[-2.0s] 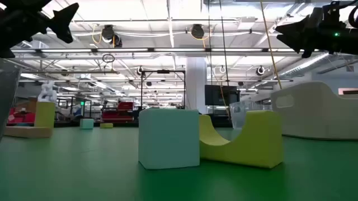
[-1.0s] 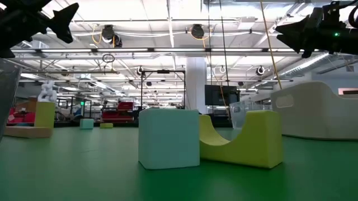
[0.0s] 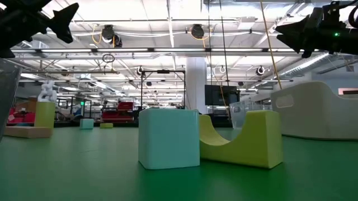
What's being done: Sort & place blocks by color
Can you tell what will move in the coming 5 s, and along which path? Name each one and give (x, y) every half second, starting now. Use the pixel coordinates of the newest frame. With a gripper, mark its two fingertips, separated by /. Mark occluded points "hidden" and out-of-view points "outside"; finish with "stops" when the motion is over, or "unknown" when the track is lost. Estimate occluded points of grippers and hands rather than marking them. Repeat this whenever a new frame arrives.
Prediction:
robot's left gripper: (78, 4)/outside (78, 5)/outside (78, 5)/outside (78, 6)/outside (92, 40)/(83, 22) (91, 32)/(82, 13) (102, 42)/(100, 26) (116, 66)/(122, 55) (123, 84)/(133, 75) (101, 103)/(114, 99) (86, 106)/(99, 105)

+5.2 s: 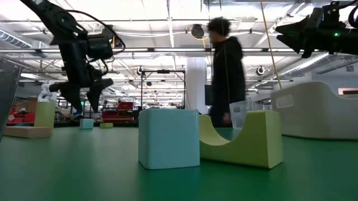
small teal cube: (87, 124) (87, 124) (103, 111) (123, 87) (149, 30) (150, 13) (152, 4) (160, 13) (155, 1) hidden hidden
robot's left gripper: (83, 113)/(97, 112) (81, 121)/(95, 122) (88, 121)/(95, 122) (125, 84)/(130, 81) (149, 29)/(152, 21) (149, 13)/(151, 2) (152, 6)/outside (158, 21)/(160, 11) (151, 6)/outside outside outside
robot's right gripper: (274, 35)/(276, 43) (274, 35)/(276, 43) (274, 35)/(276, 43) (274, 35)/(276, 43) (274, 35)/(276, 43) (274, 35)/(276, 43) (281, 21)/(280, 35) (289, 8)/(283, 24) (289, 7)/(282, 24) (289, 5)/(281, 22) outside/(275, 16)

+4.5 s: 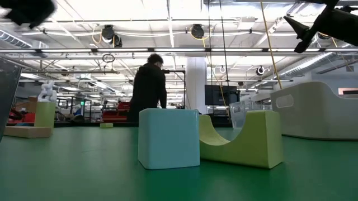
lime green cylinder block: (45, 118) (45, 118) (45, 118) (45, 118) (45, 118) (45, 118) (45, 118) (45, 118) (46, 118) (86, 77) (126, 37)
robot's left gripper: outside outside outside outside (79, 61)/(95, 35) (112, 60)/(118, 47) (58, 88)/(53, 82) (52, 108)/(42, 110) (57, 112)/(51, 113) (79, 98)/(76, 99) (142, 12)/(144, 5)
robot's right gripper: (289, 5)/(281, 22) outside/(275, 16) (258, 25)/(258, 40) (254, 33)/(256, 47) (254, 1)/(252, 17) (232, 17)/(233, 30) (217, 38)/(220, 50) (213, 48)/(218, 59) (211, 43)/(216, 55) (209, 38)/(213, 50) (192, 19)/(195, 32)

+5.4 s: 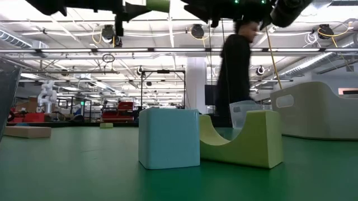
lime green cylinder block: (158, 4) (167, 12) (174, 15) (179, 10) (179, 12) (179, 12) (178, 15) (186, 50) (229, 82) hidden hidden
robot's left gripper: (154, 5)/outside (162, 19)/(164, 10) (168, 16)/(168, 7) (173, 11)/(174, 1) (173, 16)/(175, 6) (173, 16)/(175, 6) (172, 24)/(175, 6) (169, 36)/(174, 14) (162, 56)/(171, 37) (140, 84)/(155, 72) (103, 104)/(113, 92)
robot's right gripper: outside/(184, 9) (178, 5)/(181, 12) (178, 11)/(181, 18) (178, 12)/(181, 19) (179, 12)/(180, 18) (179, 16)/(180, 20) (179, 17)/(180, 21) (189, 54)/(191, 57) (235, 87)/(240, 87) (254, 94)/(262, 95) (252, 94)/(263, 95)

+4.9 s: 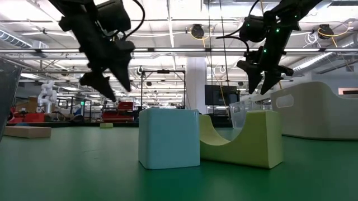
long tan plank block: (26, 132) (26, 132) (26, 132) (27, 132) (33, 131) (65, 109) (128, 56) (161, 24) (170, 23) (182, 25) (184, 27)
robot's left gripper: (115, 101)/(129, 91) (49, 108)/(20, 98) (60, 105)/(25, 105) (51, 128)/(15, 134) (42, 135)/(25, 138) (96, 117)/(99, 113) (154, 44)/(158, 37) (161, 22)/(163, 14) (167, 23)/(171, 17) (179, 22)/(184, 15) (183, 25)/(187, 19)
robot's right gripper: (252, 94)/(263, 95) (252, 94)/(263, 95) (246, 91)/(256, 92) (245, 91)/(256, 92) (245, 91)/(256, 92) (232, 84)/(241, 88) (199, 41)/(204, 52) (181, 3)/(185, 11) (181, 14)/(188, 24) (180, 25)/(187, 33) (181, 32)/(184, 36)

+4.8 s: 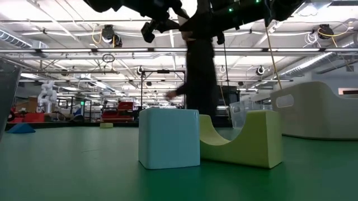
long tan plank block: (185, 27) (183, 27) (195, 46) (237, 63) (304, 69) hidden hidden hidden hidden hidden hidden
robot's left gripper: (183, 24)/(187, 17) (182, 29)/(190, 18) (179, 32)/(189, 20) (177, 42)/(188, 32) (168, 72)/(180, 65) (166, 82)/(174, 76) (181, 100)/(183, 98) (185, 122)/(191, 126) (184, 126)/(191, 128) (164, 120)/(176, 118) (157, 128)/(172, 125)
robot's right gripper: (180, 29)/(185, 35) (184, 38)/(185, 39) (202, 57)/(204, 58) (251, 66)/(252, 68) (334, 58)/(334, 61) (347, 55)/(343, 65) (350, 53)/(341, 68) (335, 62)/(325, 73) (330, 61)/(320, 72) (327, 61)/(318, 72) (316, 63)/(307, 73)

